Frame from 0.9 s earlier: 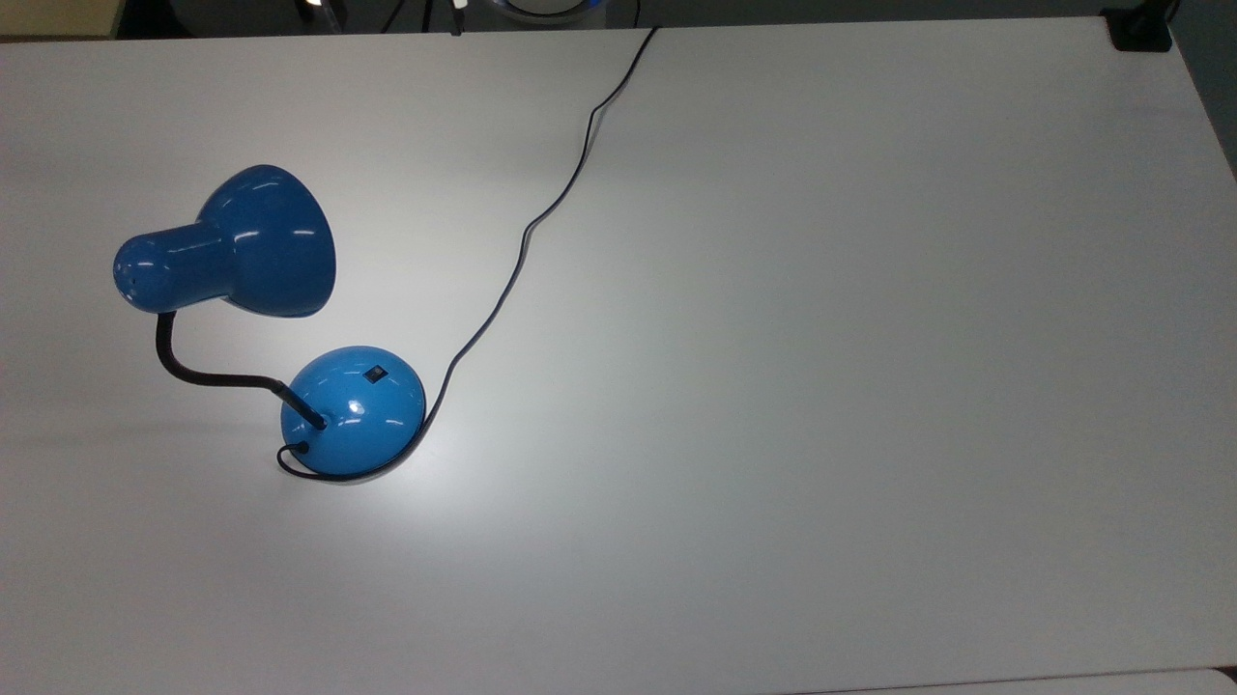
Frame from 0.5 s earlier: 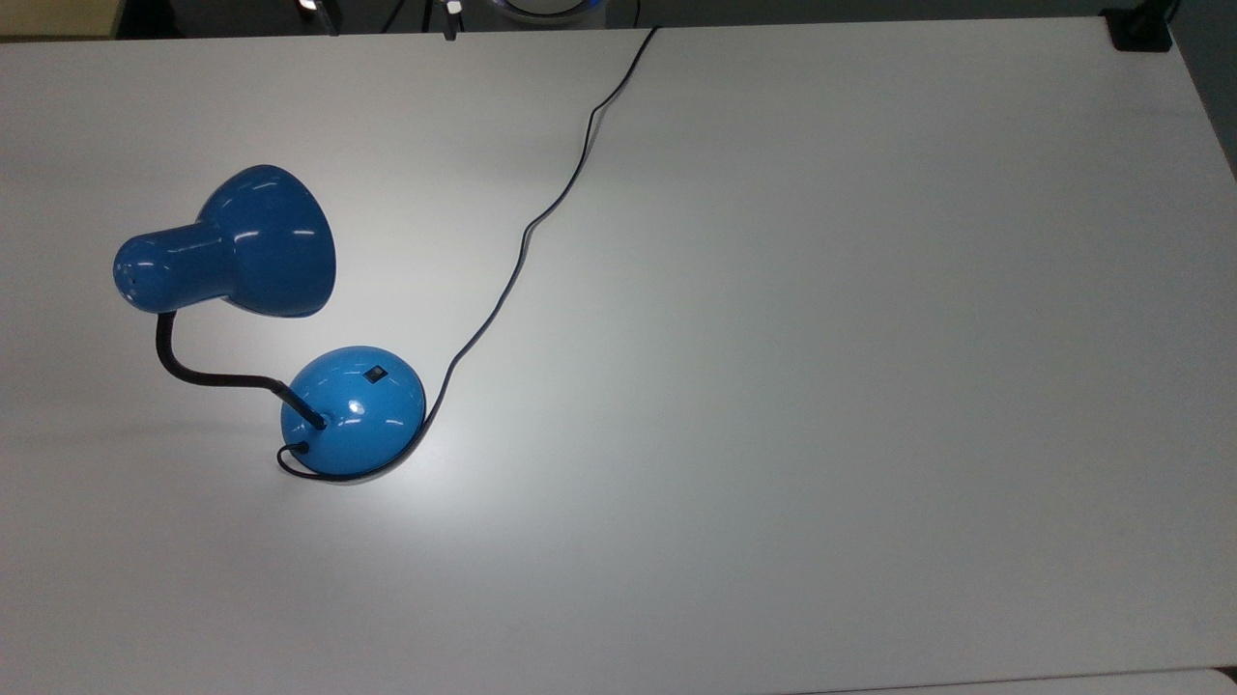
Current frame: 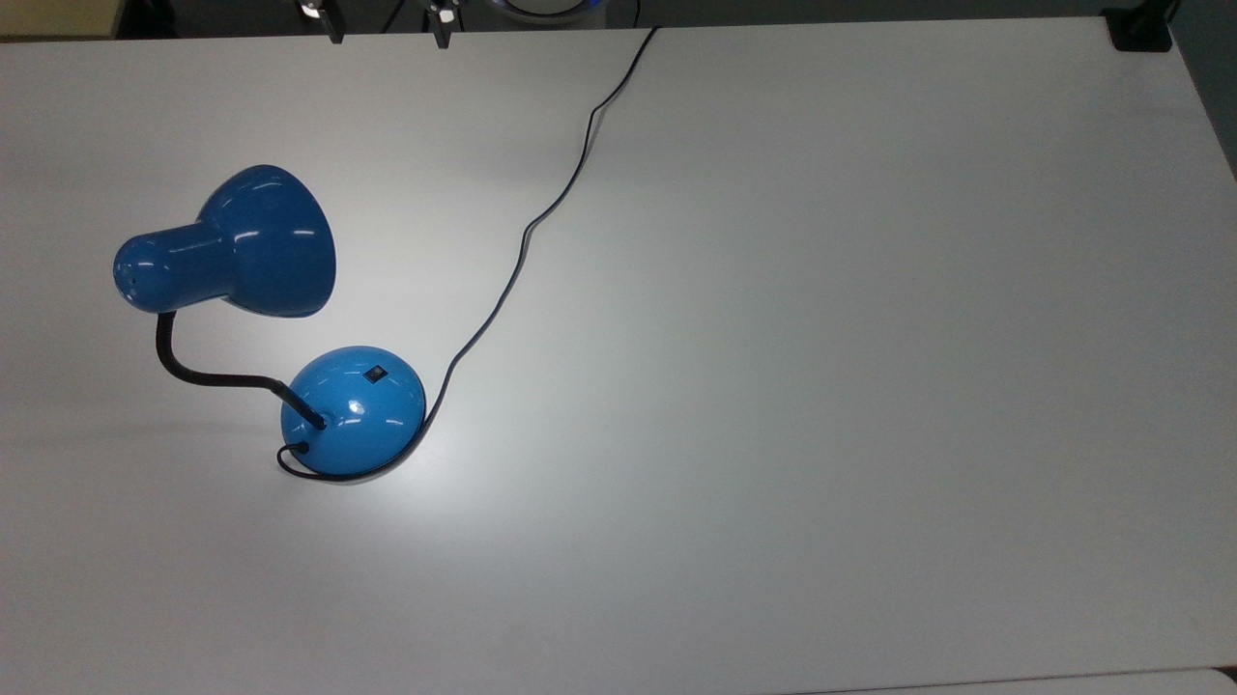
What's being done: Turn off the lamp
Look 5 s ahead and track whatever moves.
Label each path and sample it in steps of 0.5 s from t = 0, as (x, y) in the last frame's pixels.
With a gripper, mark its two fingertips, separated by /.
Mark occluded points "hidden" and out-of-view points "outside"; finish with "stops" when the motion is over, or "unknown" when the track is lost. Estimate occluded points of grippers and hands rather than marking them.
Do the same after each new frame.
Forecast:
gripper: (343, 36)/(439, 39) (376, 64)/(403, 65) (386, 119)/(387, 119) (388, 201)/(389, 201) (397, 269)/(397, 270) (396, 299)/(397, 299) (406, 330)/(407, 331) (402, 349)/(403, 350) (389, 362)/(389, 362) stops

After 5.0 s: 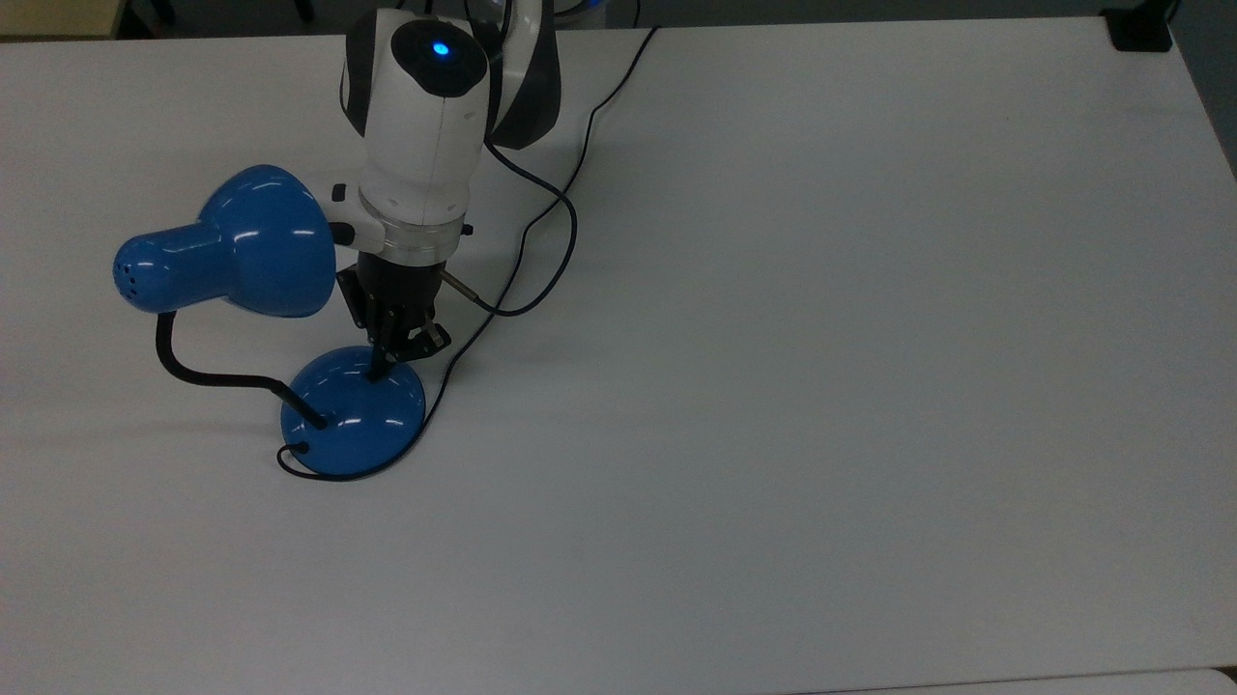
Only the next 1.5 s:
gripper: (383, 369)/(384, 370) (385, 368)/(386, 368) (420, 293)/(420, 294) (448, 139)/(455, 140)

